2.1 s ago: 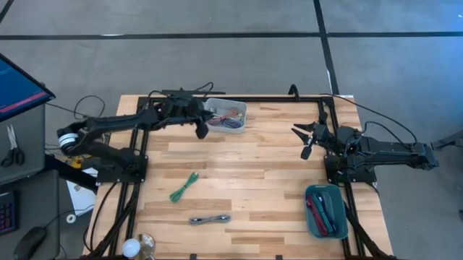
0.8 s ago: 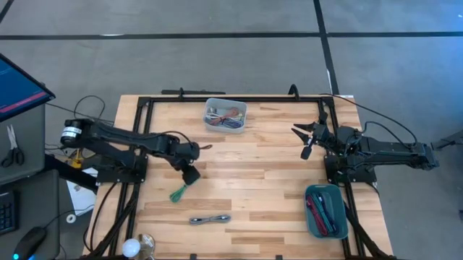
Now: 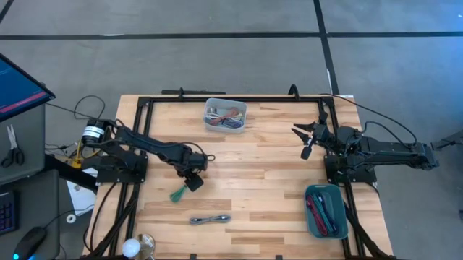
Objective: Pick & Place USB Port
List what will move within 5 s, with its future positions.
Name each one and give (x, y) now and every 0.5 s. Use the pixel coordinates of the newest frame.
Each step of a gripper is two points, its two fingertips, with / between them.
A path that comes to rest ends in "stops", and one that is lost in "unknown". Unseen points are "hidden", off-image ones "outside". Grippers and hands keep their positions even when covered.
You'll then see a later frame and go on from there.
green cable bundle: (184, 188) (184, 184) (193, 166) (208, 135) (217, 110) (224, 109) (228, 112) (229, 115) stops
robot's left gripper: (187, 175)/(191, 181) (191, 178)/(191, 178) (202, 164)/(202, 164) (217, 129)/(217, 129) (219, 104)/(220, 105) (226, 109)/(226, 109) (229, 107)/(229, 109) (228, 104)/(230, 109) (226, 101)/(229, 108) (221, 118)/(223, 122) (208, 132)/(208, 137)
robot's right gripper: (291, 128)/(293, 125) (291, 128)/(293, 125) (291, 128)/(293, 125) (291, 128)/(293, 125) (291, 128)/(293, 125) (291, 127)/(293, 124) (291, 127)/(293, 124) (291, 127)/(293, 124) (291, 127)/(293, 124) (291, 127)/(293, 124) (277, 146)/(277, 142)

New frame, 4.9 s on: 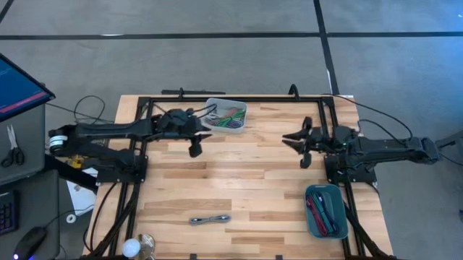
robot's left gripper: (211, 130)/(212, 135) (206, 153)/(205, 157) (207, 185)/(206, 190) (216, 201)/(214, 206) (208, 204)/(207, 209) (217, 207)/(216, 212) (221, 200)/(220, 205) (219, 197)/(219, 202) (218, 188)/(218, 194) (212, 202)/(212, 210) (206, 205)/(208, 216)
robot's right gripper: (283, 140)/(283, 136) (272, 156)/(271, 152) stops

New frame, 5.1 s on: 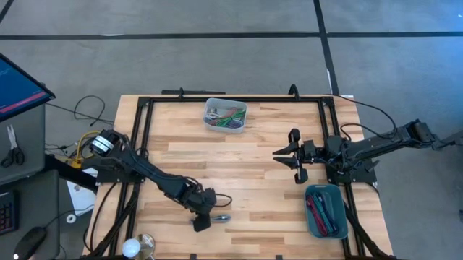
gray cable bundle: (210, 220) (210, 220) (210, 220) (210, 221) (210, 219) (220, 194) (233, 172) (235, 165) (236, 161) (236, 158) (236, 157)
robot's left gripper: (207, 208)/(208, 219) (206, 211)/(208, 221) (207, 217)/(209, 226) (209, 220)/(210, 226) (210, 221)/(210, 222) (224, 195)/(223, 196) (237, 171)/(237, 171) (240, 166)/(240, 167) (239, 165)/(239, 166) (236, 155)/(236, 156) (234, 155)/(234, 156)
robot's right gripper: (274, 159)/(273, 155) (274, 159)/(273, 155) (274, 159)/(273, 155) (274, 159)/(273, 155) (274, 158)/(273, 154) (273, 159)/(273, 155) (268, 161)/(267, 157) (249, 159)/(249, 155) (248, 159)/(248, 155) (250, 167)/(250, 159) (249, 164)/(250, 153)

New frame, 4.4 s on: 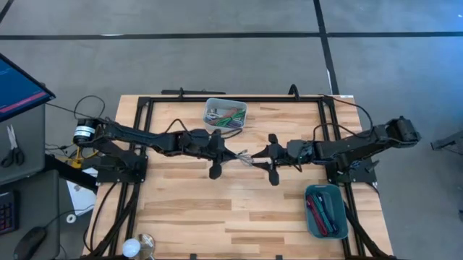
gray cable bundle: (236, 158) (236, 157) (236, 156) (236, 155) (236, 154) (239, 151) (264, 153) (300, 171) (330, 202) (330, 209) (329, 217)
robot's left gripper: (237, 156)/(237, 157) (234, 155)/(234, 156) (234, 155)/(234, 156) (234, 155)/(234, 156) (234, 154)/(234, 157) (234, 152)/(234, 157) (229, 146)/(230, 153) (223, 145)/(224, 151) stops
robot's right gripper: (251, 166)/(251, 160) (250, 165)/(251, 154) (247, 162)/(248, 152) (247, 157)/(247, 153) (247, 154)/(247, 153) (248, 153)/(248, 153) (274, 151)/(274, 151) (308, 162)/(308, 162) (339, 193)/(339, 193) (337, 205)/(337, 205) (326, 208)/(326, 208)

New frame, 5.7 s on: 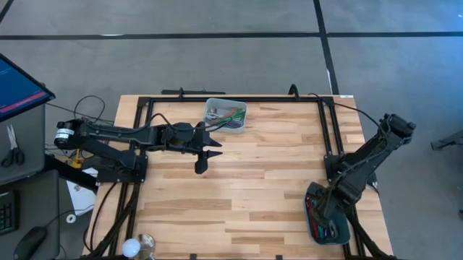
robot's left gripper: (222, 146)/(222, 153) (221, 145)/(221, 152) (212, 139)/(212, 147) (198, 145)/(196, 153) (188, 152)/(186, 159) (187, 154)/(186, 159) (181, 147)/(180, 152) (155, 146)/(154, 151) (152, 149)/(150, 154) (156, 151)/(154, 155) (168, 159)/(166, 163)
robot's right gripper: (322, 209)/(325, 204) (316, 207)/(318, 202) (288, 185)/(289, 180) (277, 162)/(277, 156) (293, 162)/(293, 155) (293, 162)/(292, 155) (297, 156)/(296, 150) (316, 153)/(314, 147) (328, 152)/(326, 146) (327, 154)/(325, 148) (317, 159)/(315, 154)

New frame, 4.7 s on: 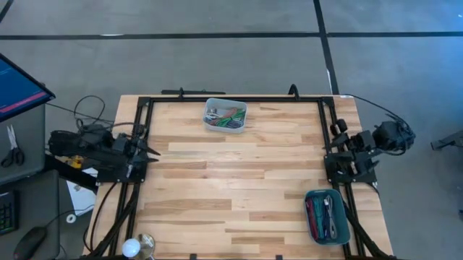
robot's left gripper: (161, 155)/(160, 159) (171, 161)/(169, 165) (179, 166)/(178, 170) (184, 167)/(182, 172) (184, 167)/(183, 171) (184, 167)/(183, 171) (185, 165)/(184, 169) (186, 165)/(186, 169) (187, 167)/(187, 171) stops
robot's right gripper: (324, 156)/(322, 150) (311, 163)/(310, 157) (301, 169)/(300, 164) (297, 171)/(295, 166) (296, 172)/(294, 167) (295, 173)/(293, 168) stops

